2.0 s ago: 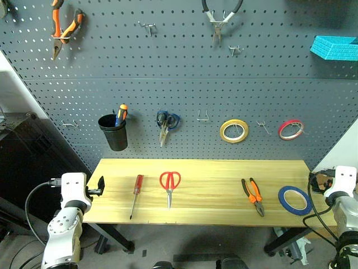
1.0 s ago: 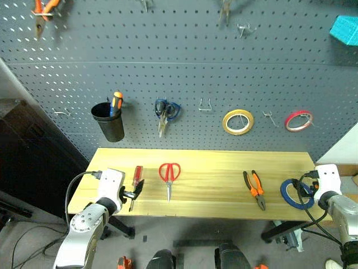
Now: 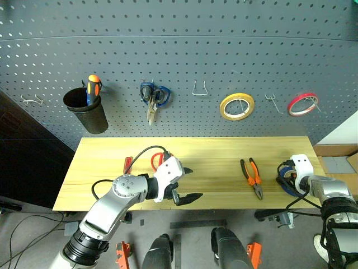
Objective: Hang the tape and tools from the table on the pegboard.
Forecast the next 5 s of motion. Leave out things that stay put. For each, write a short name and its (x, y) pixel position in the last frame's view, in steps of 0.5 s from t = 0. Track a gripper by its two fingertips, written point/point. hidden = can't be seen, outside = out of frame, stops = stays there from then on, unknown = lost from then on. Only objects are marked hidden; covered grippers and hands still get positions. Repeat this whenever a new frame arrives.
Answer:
blue tape roll: (294, 180) (286, 168) (271, 134) (274, 110) (256, 110) (255, 109) (258, 109) (257, 109) (261, 110) (262, 111) (264, 112)
orange and black pliers: (252, 177) (249, 178) (248, 176) (246, 175) (246, 174) (246, 174) (244, 174) (240, 173) (189, 105) (175, 41) (190, 78)
red-handled screwdriver: (126, 176) (125, 178) (124, 179) (122, 181) (121, 181) (121, 181) (120, 182) (119, 182) (123, 180) stops
left gripper: (203, 194)/(194, 171) (209, 192)/(199, 168) (210, 178)/(199, 154) (210, 171)/(199, 148) (194, 183)/(186, 159) (192, 184)/(183, 160) (191, 184)/(183, 161) (190, 182)/(180, 160) (156, 154)/(136, 141) (167, 138)/(145, 126) (168, 133)/(145, 122)
right gripper: (277, 178)/(296, 174) (273, 168)/(280, 166) (254, 139)/(262, 137) (255, 117)/(262, 115) (249, 153)/(273, 149) (237, 167)/(258, 163) (238, 170)/(248, 168) (234, 170)/(241, 169) (181, 111)/(193, 109) (165, 48)/(186, 40) (182, 85)/(199, 77)

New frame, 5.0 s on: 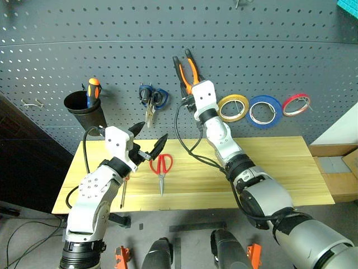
blue tape roll: (264, 112) (265, 112) (260, 111) (259, 110) (257, 110) (258, 110) (260, 110) (262, 111) (262, 111) (260, 110) (258, 110)
orange and black pliers: (190, 78) (201, 85) (195, 85) (193, 85) (191, 85) (192, 85) (194, 85) (196, 85) (197, 85) (193, 85) (191, 85)
red scissors: (161, 170) (162, 170) (160, 170) (158, 170) (157, 171) (151, 164) (149, 133) (147, 103) (150, 110) (154, 104) (145, 106)
left gripper: (168, 133)/(145, 122) (158, 150)/(136, 145) (163, 182)/(141, 179) (158, 180)/(143, 178) (153, 179)/(145, 178) (144, 171)/(141, 170) (142, 141)/(139, 139) (140, 111)/(136, 109) (144, 119)/(140, 117) (148, 112)/(144, 110) (139, 115)/(135, 114)
right gripper: (182, 85)/(199, 77) (196, 113)/(219, 102) (185, 171)/(198, 151) (187, 170)/(200, 150) (188, 169)/(202, 149) (189, 164)/(203, 143) (185, 151)/(201, 130) (182, 137)/(199, 118) stops

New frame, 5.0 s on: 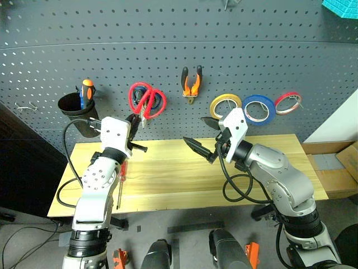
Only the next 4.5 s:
blue tape roll: (258, 110) (258, 110) (257, 110) (258, 110) (259, 109) (260, 107) (262, 106) (267, 109) (263, 109) (255, 107)
orange and black pliers: (191, 85) (191, 85) (190, 85) (192, 84) (192, 83) (192, 81) (193, 79) (200, 80) (196, 81) (187, 81)
red scissors: (145, 106) (143, 110) (142, 109) (143, 108) (144, 107) (143, 106) (142, 104) (149, 104) (145, 106) (137, 107)
red-handled screwdriver: (122, 180) (121, 180) (120, 180) (121, 180) (120, 179) (116, 178) (94, 150) (58, 61) (58, 54) (73, 87)
left gripper: (139, 115)/(135, 114) (140, 130)/(127, 129) (138, 151)/(112, 151) (131, 166)/(107, 165) (127, 171)/(107, 170) (120, 167)/(114, 167) (100, 142)/(93, 141) (63, 54)/(49, 52) (66, 34)/(44, 32) (83, 52)/(53, 49)
right gripper: (183, 137)/(200, 118) (183, 139)/(200, 120) (181, 146)/(198, 126) (175, 155)/(192, 135) (171, 162)/(187, 141) (172, 163)/(187, 143) (172, 158)/(187, 135) (169, 149)/(183, 126) (168, 144)/(184, 122) (169, 144)/(186, 123)

